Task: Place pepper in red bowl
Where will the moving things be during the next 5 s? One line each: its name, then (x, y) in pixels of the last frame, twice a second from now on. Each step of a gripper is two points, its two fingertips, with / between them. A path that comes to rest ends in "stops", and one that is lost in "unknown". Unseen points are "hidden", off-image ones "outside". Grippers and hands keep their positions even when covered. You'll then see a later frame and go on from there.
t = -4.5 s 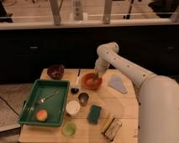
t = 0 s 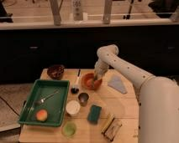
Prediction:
robot's right gripper: (98, 81)/(94, 77) (99, 83)/(93, 76) (101, 85)/(91, 73) stops

